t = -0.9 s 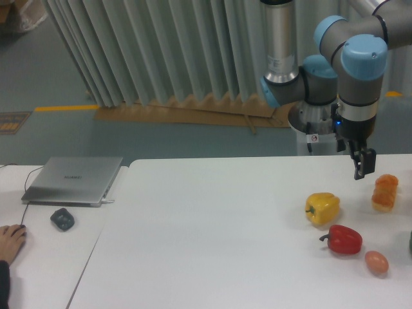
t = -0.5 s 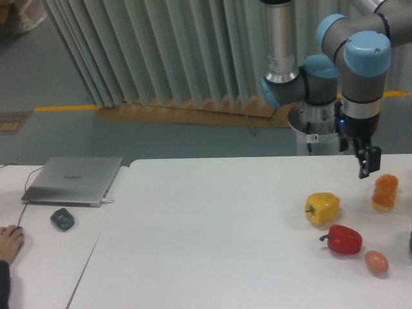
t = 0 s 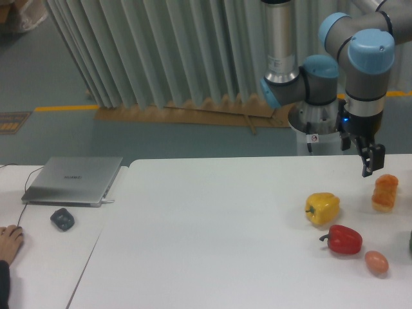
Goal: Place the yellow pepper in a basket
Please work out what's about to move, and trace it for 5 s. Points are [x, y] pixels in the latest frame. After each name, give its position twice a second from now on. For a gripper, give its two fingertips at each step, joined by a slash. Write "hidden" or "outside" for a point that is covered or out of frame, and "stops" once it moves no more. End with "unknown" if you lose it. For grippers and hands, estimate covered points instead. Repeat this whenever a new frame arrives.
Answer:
gripper: [375, 174]/[354, 150] [376, 174]/[354, 150] [377, 173]/[355, 150] [376, 173]/[355, 150] [376, 173]/[355, 150] [382, 171]/[355, 150] [374, 174]/[339, 164] [353, 196]/[322, 183] [353, 202]/[324, 187] [353, 207]/[325, 192] [343, 211]/[316, 196]

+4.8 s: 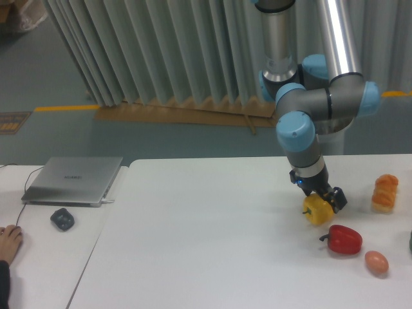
gripper: [349, 208]/[321, 193] [342, 212]/[316, 197] [339, 212]/[320, 202] [343, 207]/[330, 200] [408, 185]/[392, 177] outside outside outside outside outside outside

